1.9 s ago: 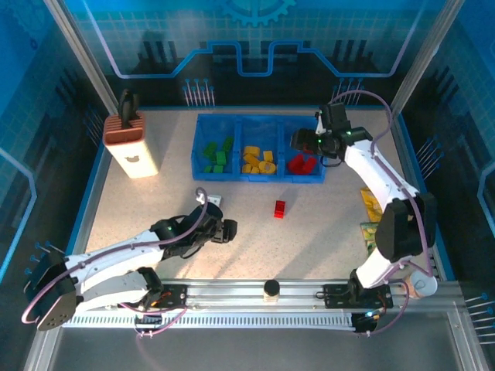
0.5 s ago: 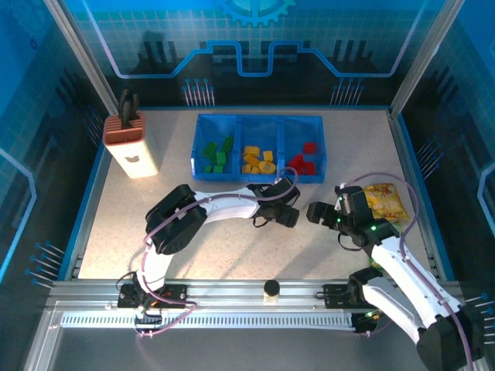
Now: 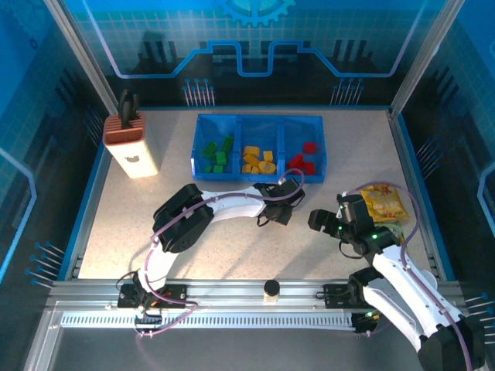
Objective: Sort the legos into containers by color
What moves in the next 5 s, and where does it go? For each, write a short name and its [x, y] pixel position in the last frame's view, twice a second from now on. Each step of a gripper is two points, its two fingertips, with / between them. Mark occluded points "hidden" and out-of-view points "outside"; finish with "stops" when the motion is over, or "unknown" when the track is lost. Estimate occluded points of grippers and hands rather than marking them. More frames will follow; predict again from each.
red lego brick: hidden hidden hidden [283, 157] [278, 144] [279, 140] [286, 142] [293, 143] [299, 144] [303, 146] [307, 149]
robot's left gripper: [275, 212]/[283, 215] [277, 197]/[285, 201] [278, 178]/[286, 182] [274, 161]/[282, 166] [270, 150]/[278, 155] [272, 148]/[280, 152] [279, 149]/[286, 152] [287, 149]/[294, 153] [293, 149]/[300, 152] [296, 151]/[303, 155] [299, 154]/[306, 157]
robot's right gripper: [313, 218]/[335, 224] [312, 219]/[334, 225] [313, 220]/[334, 226] [309, 223]/[331, 229] [300, 227]/[322, 229] [298, 229]/[319, 230] stops

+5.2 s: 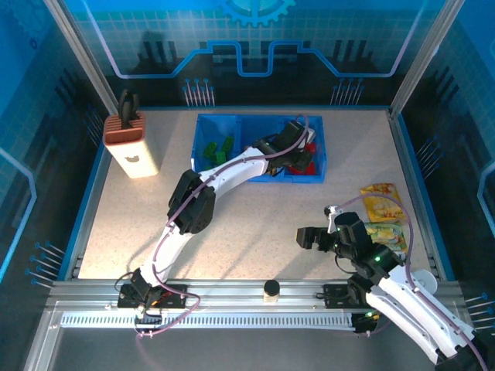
red lego brick: [308, 151] [309, 151] hidden hidden [299, 166] stops
robot's left gripper: [299, 156]/[305, 159] [296, 163]/[304, 167] [293, 163]/[306, 169] [287, 153]/[306, 162] [265, 151]/[285, 161] [228, 157]/[252, 168] [191, 168]/[219, 175] [168, 177]/[200, 182] [160, 183]/[191, 185] [158, 188]/[188, 190] [155, 195]/[185, 196]
robot's right gripper: [299, 232]/[322, 232] [299, 230]/[322, 230] [299, 230]/[322, 230] [302, 227]/[325, 228] [306, 215]/[331, 213] [311, 209]/[338, 205] [322, 206]/[350, 205] [330, 205]/[360, 206] [342, 203]/[372, 209] stops

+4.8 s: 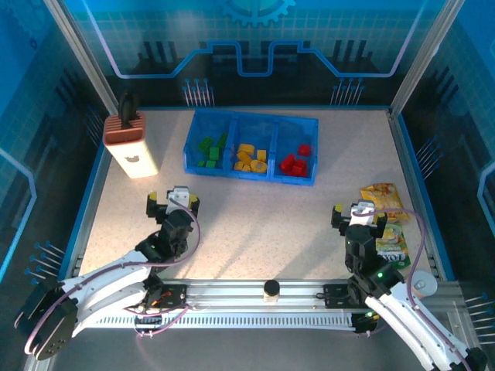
robot's left gripper: [156, 193]/[186, 195] [154, 196]/[184, 196] [149, 195]/[179, 193] [148, 193]/[177, 190] [145, 191]/[174, 187] [147, 188]/[176, 184] [150, 182]/[179, 178] [145, 180]/[174, 175] [155, 178]/[183, 176] [156, 169]/[183, 167] [156, 174]/[182, 171]
robot's right gripper: [343, 205]/[374, 209] [346, 202]/[377, 208] [350, 199]/[380, 207] [343, 196]/[372, 201] [338, 186]/[367, 190] [335, 179]/[364, 181] [333, 176]/[362, 177] [324, 180]/[352, 178] [318, 181]/[345, 176] [318, 179]/[345, 175] [325, 169]/[352, 168]

